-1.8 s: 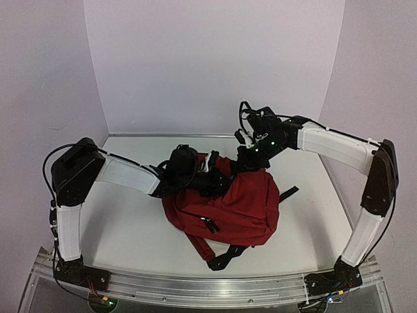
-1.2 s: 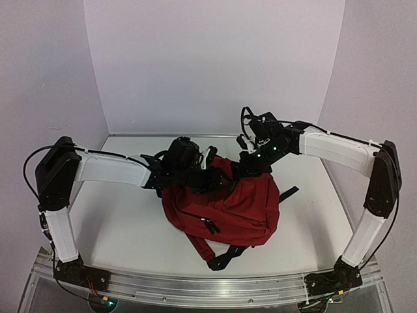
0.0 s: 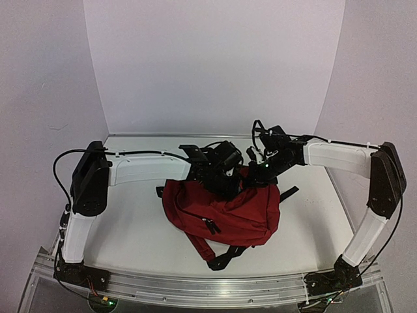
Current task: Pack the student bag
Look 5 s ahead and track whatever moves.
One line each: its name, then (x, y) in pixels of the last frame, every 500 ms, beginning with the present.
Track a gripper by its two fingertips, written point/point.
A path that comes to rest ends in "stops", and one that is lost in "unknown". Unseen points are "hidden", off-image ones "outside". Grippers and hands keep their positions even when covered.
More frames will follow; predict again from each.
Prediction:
red backpack: (221, 207) (221, 207) (221, 207) (221, 206) (220, 206) (220, 205) (220, 203) (220, 200) (208, 198) stops
left gripper: (237, 196)/(233, 199) (229, 199)/(225, 203) (226, 199)/(222, 202) (221, 196)/(218, 199) (216, 192)/(213, 196) (211, 189)/(208, 192) (200, 189)/(194, 194) (185, 190)/(176, 198) (191, 157)/(179, 164) (209, 155)/(199, 163) (228, 180)/(221, 186)
right gripper: (244, 182)/(247, 185) (244, 182)/(247, 185) (244, 182)/(247, 185) (244, 172)/(250, 176) (243, 160)/(253, 165) (242, 148)/(257, 155) (243, 162)/(258, 168) (245, 183)/(258, 188) (219, 210)/(230, 213) (245, 177)/(253, 181) (245, 175)/(252, 180)

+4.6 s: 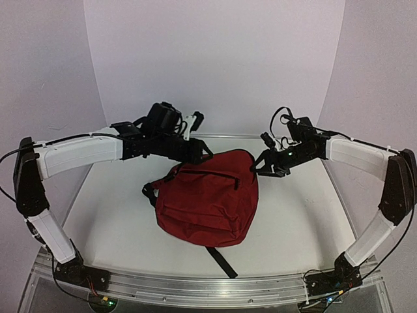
left gripper: (213, 155)/(203, 162) (231, 181)/(223, 187) (237, 186)/(231, 191) (237, 188)/(233, 192) (239, 189)/(235, 192) (228, 189)/(226, 191) (208, 186)/(206, 188) (188, 182)/(185, 185) (177, 178)/(174, 181) (177, 181)/(173, 184) (177, 205)/(162, 211)
right gripper: (250, 170)/(258, 174) (243, 176)/(251, 181) (239, 180)/(244, 183) (239, 180)/(242, 183) (239, 180)/(242, 183) (239, 181)/(242, 183) (240, 181)/(243, 183) (241, 181)/(244, 183) (242, 181)/(245, 183) (242, 177)/(246, 180) (236, 158)/(246, 161)

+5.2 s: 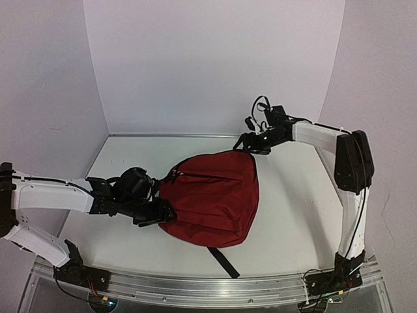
red backpack: (210, 200) (213, 192) (216, 193) (218, 194) (219, 198) (216, 198) (214, 198) (215, 197) (217, 191) (211, 155) (206, 118)
left gripper: (177, 217)/(157, 223) (177, 173)/(163, 180) (180, 146)/(166, 155) (187, 191)/(173, 199) (184, 178)/(171, 189) (184, 186)/(167, 196) (177, 192)/(158, 200) (174, 192)/(160, 199) (173, 187)/(168, 191) (167, 144)/(164, 149) (161, 102)/(159, 107)
right gripper: (233, 149)/(246, 153) (232, 193)/(247, 193) (231, 201)/(246, 199) (242, 173)/(255, 174) (247, 202)/(262, 203) (254, 196)/(270, 202) (249, 206)/(265, 211) (249, 201)/(261, 205) (253, 182)/(257, 185) (248, 142)/(252, 146) (243, 103)/(246, 106)

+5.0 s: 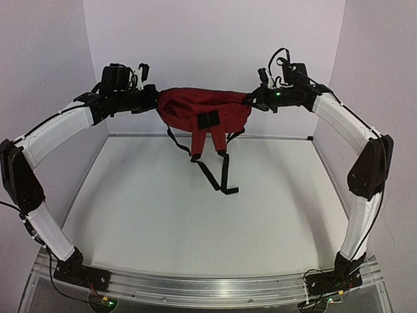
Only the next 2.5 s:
red backpack: (205, 115) (206, 179) (210, 190) stops
left gripper: (161, 99)/(158, 104) (164, 183)/(161, 188) (169, 196)/(164, 201) (167, 191)/(154, 198) (152, 152)/(134, 162) (148, 170)/(128, 181)
right gripper: (242, 100)/(246, 104) (248, 179)/(251, 182) (253, 194)/(258, 197) (252, 189)/(263, 192) (256, 149)/(271, 153) (280, 164)/(295, 170)

